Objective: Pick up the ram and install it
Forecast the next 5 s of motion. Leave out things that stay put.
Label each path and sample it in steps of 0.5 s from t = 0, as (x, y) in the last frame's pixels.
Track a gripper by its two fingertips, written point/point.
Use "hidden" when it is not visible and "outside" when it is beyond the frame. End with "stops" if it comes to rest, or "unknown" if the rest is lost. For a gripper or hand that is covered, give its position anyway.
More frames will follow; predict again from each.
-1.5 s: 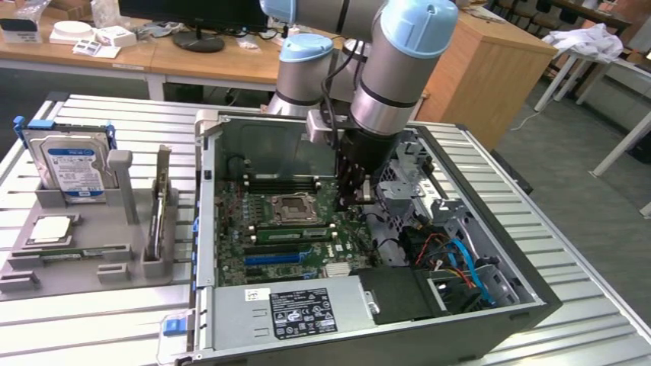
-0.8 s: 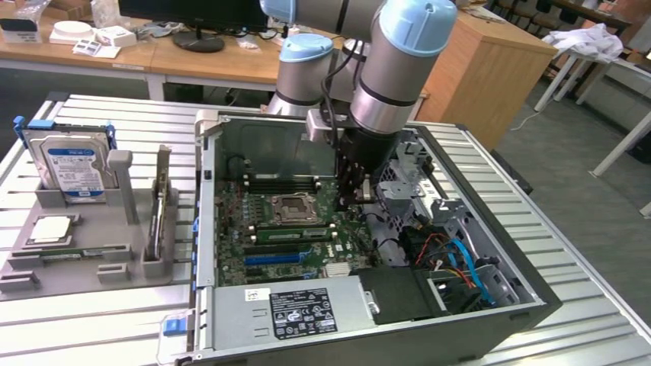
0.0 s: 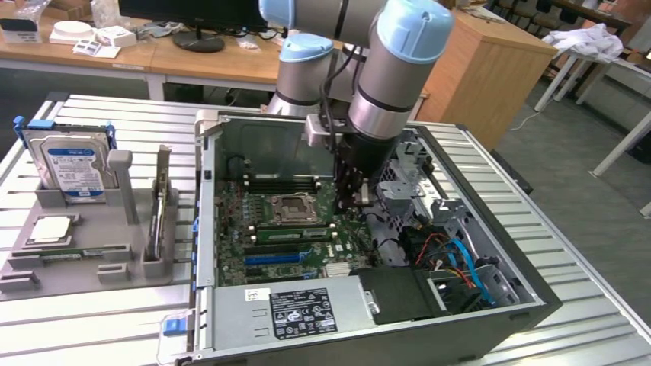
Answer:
gripper: (337, 213)/(337, 213) (336, 216)/(336, 217) (335, 219)/(335, 219) (335, 219)/(335, 220) (334, 222)/(334, 222) stops

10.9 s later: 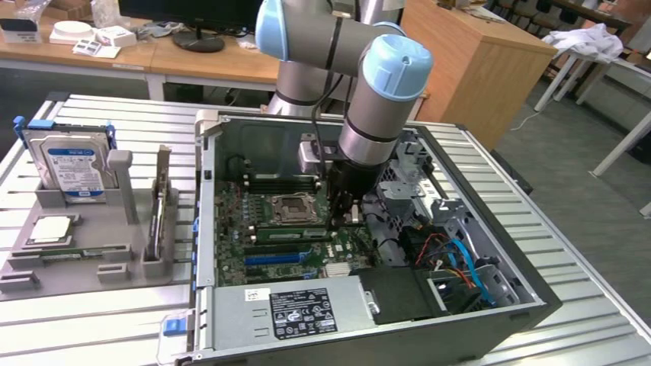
gripper: (331, 229)/(331, 230) (331, 227)/(332, 227) (333, 223)/(333, 223) (334, 219)/(334, 219) (334, 218)/(334, 219) (331, 219)/(331, 219) (323, 219)/(323, 219) (313, 219)/(313, 220) (302, 220)/(302, 220) (294, 220)/(294, 220) (292, 220)/(292, 220)

